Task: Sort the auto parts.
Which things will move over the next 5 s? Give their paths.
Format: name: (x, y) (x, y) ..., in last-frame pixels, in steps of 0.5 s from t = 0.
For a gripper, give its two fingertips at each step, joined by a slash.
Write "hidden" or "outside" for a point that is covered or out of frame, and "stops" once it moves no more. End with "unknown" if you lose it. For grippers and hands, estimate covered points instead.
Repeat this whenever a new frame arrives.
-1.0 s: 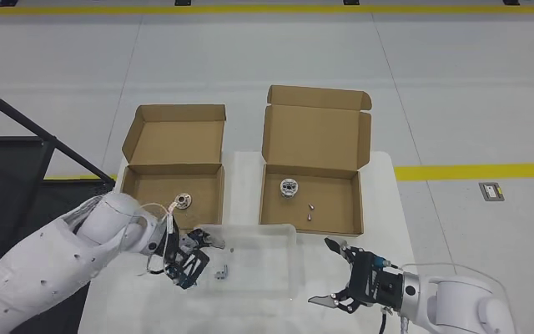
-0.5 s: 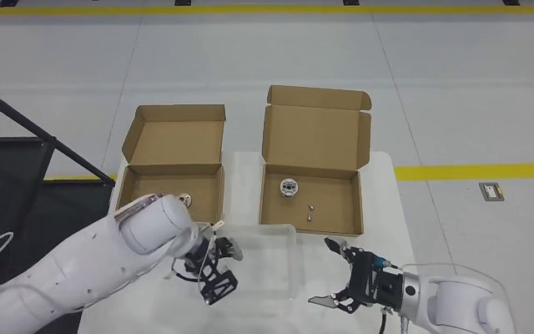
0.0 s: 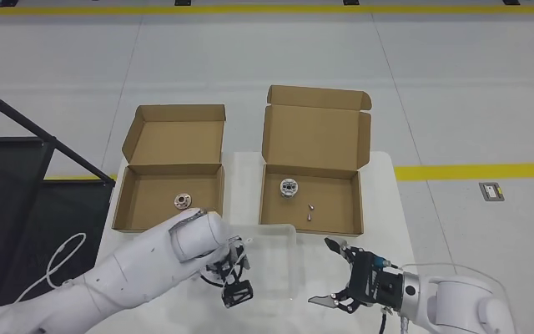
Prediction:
robot's left gripper: (251, 259)/(214, 274) (248, 259)/(220, 268) (242, 256)/(220, 263) (248, 260)/(211, 280) (248, 253)/(206, 280) (242, 254)/(212, 283) (233, 256)/(213, 283) (226, 259)/(210, 286) (222, 262)/(210, 284) (220, 271)/(218, 274) (234, 264)/(233, 266)

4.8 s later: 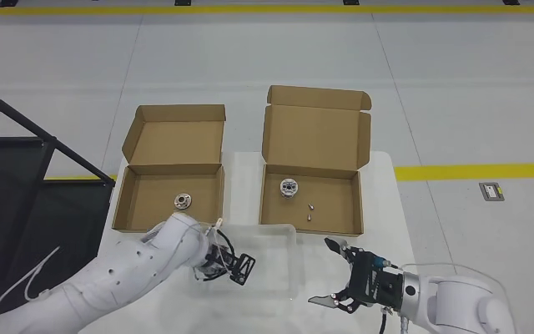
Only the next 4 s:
small silver metal flange: hidden (234, 256) (206, 235) (177, 215) (166, 204) (168, 199) hidden hidden hidden
robot's left gripper: (228, 267)/(227, 269) (232, 255)/(231, 257) (208, 258)/(208, 260) (185, 223)/(186, 226) (175, 202)/(176, 206) (172, 197)/(172, 199) (174, 196)/(174, 199) (162, 207)/(162, 209) (158, 212)/(158, 213)

